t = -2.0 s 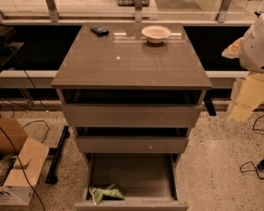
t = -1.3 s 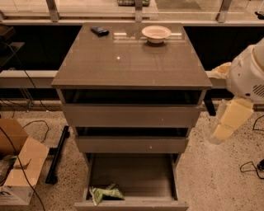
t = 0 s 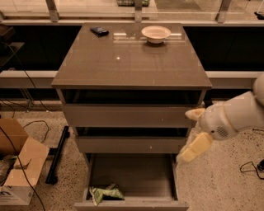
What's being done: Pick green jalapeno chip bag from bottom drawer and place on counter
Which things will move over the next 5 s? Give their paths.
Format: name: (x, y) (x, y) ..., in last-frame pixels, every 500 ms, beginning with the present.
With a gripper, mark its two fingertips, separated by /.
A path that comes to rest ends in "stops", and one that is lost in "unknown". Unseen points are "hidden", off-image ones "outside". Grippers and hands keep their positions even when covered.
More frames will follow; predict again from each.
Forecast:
white gripper with yellow fingers: (179, 160)/(186, 114) (153, 169)/(161, 127) (132, 177)/(141, 139) (121, 181)/(133, 147) (114, 186)/(128, 156) (113, 187)/(127, 158) (106, 188)/(120, 162) (97, 194)/(114, 170) (92, 199)/(109, 177) (91, 201)/(106, 183) (93, 201)/(101, 191)

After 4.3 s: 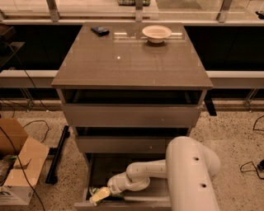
green jalapeno chip bag: (106, 194) (104, 194) (104, 193) (106, 191) (107, 189) (116, 183) (126, 172) (136, 156) (142, 133) (147, 113) (149, 97)
white gripper with yellow fingers: (91, 201)/(108, 180) (93, 201)/(103, 188) (96, 197)/(103, 189) (101, 191)/(105, 185) (106, 185)/(107, 181) (117, 179)/(119, 175) (128, 169)/(131, 164) (138, 154)/(141, 147) (144, 131)/(147, 123) (148, 110)/(152, 102) (149, 92)/(153, 84)

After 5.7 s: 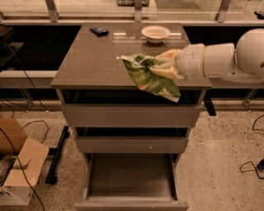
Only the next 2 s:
green jalapeno chip bag: (151, 76) (150, 53) (149, 48) (148, 53) (147, 58)
white gripper with yellow fingers: (150, 69)/(154, 60) (149, 46)/(153, 37) (148, 42)/(151, 33) (147, 47)/(150, 39) (146, 52)/(148, 44)

